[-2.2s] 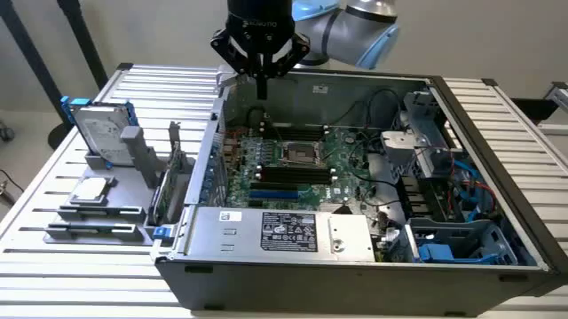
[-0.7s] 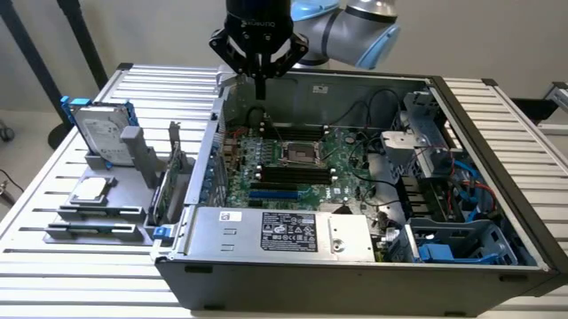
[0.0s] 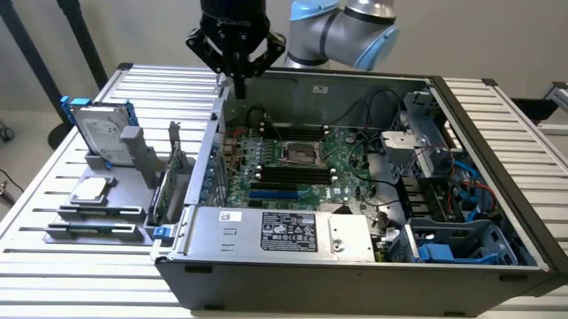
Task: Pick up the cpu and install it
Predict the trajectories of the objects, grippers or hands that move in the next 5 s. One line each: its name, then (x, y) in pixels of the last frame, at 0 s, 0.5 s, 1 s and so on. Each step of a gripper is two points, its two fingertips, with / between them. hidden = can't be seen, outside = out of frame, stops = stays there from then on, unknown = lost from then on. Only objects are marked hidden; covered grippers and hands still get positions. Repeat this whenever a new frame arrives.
gripper: (242, 96)/(241, 96) (226, 96)/(226, 96) (211, 96)/(211, 96) (196, 96)/(196, 95) (181, 96)/(180, 96) (166, 97)/(165, 97) (151, 99)/(150, 99) (135, 101)/(135, 101) (121, 104)/(120, 104) (106, 106)/(106, 106) (91, 108)/(91, 108)

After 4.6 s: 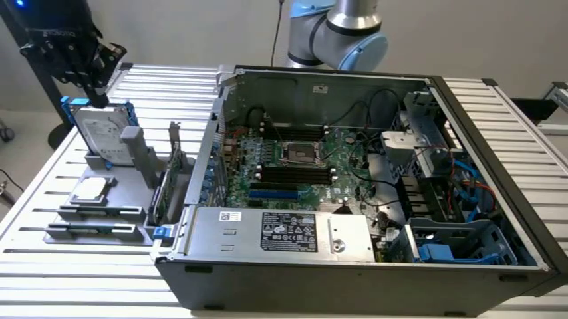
gripper: (103, 106)/(103, 106) (88, 108)/(88, 108) (74, 110)/(74, 110) (62, 112)/(61, 112) (59, 112)/(59, 112) (59, 112)/(59, 112) (59, 112)/(59, 112) (62, 112)/(56, 112) (70, 114)/(49, 112) (76, 118)/(48, 116) (79, 122)/(51, 120)

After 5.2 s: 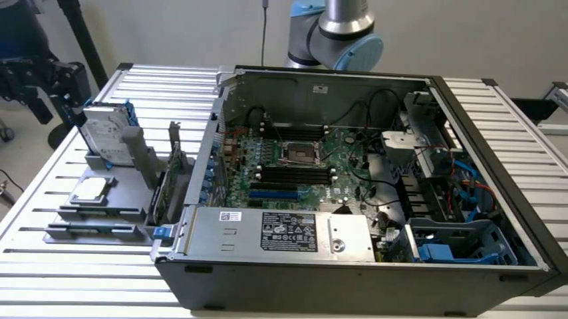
gripper: (82, 123)/(50, 121) (83, 129)/(51, 127) (83, 136)/(51, 134) (84, 142)/(52, 141) (85, 148)/(53, 146) (87, 152)/(56, 151) (90, 156)/(58, 155) (92, 160)/(60, 159) (92, 161)/(61, 160) (92, 162)/(61, 161) (94, 166)/(63, 166)

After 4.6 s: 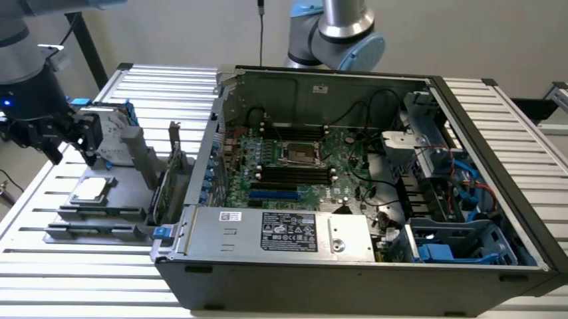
gripper: (92, 163)/(61, 162) (95, 167)/(64, 167) (98, 171)/(67, 170) (100, 174)/(69, 174) (102, 178)/(72, 177) (104, 181)/(74, 180) (106, 184)/(76, 183) (107, 186)/(78, 186) stops

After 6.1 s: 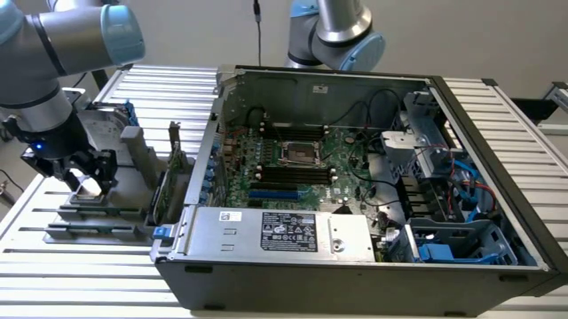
silver square CPU: (91, 189) (91, 189) (91, 189) (91, 189) (91, 189) (91, 189) (86, 180) (82, 172) (80, 163) (77, 155) (77, 146)
gripper: (106, 189)/(78, 188) (106, 190)/(78, 188) (107, 190)/(79, 189) (106, 190)/(80, 189) (106, 190)/(81, 189) (105, 190)/(81, 189) (102, 184)/(76, 183) (97, 176)/(71, 175) (93, 168)/(66, 167) (91, 160)/(63, 158) (94, 151)/(65, 149)

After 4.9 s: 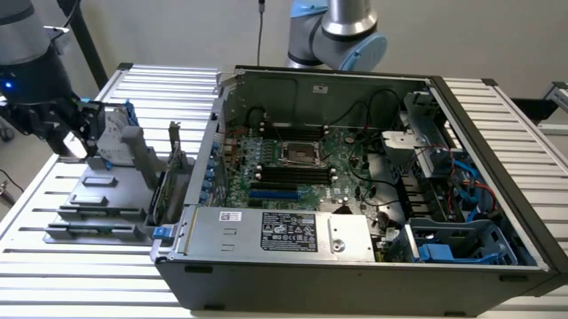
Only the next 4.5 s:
silver square CPU: (75, 148) (81, 139) (87, 130) (96, 121) (106, 113) (120, 109) (136, 107) (153, 107) (169, 107) (179, 107)
gripper: (93, 152)/(64, 151) (99, 143)/(69, 141) (107, 133)/(76, 130) (116, 122)/(85, 120) (127, 115)/(95, 112) (141, 111)/(109, 108) (157, 110)/(125, 107) (173, 110)/(141, 108) (189, 111)/(157, 108) (204, 110)/(173, 108)

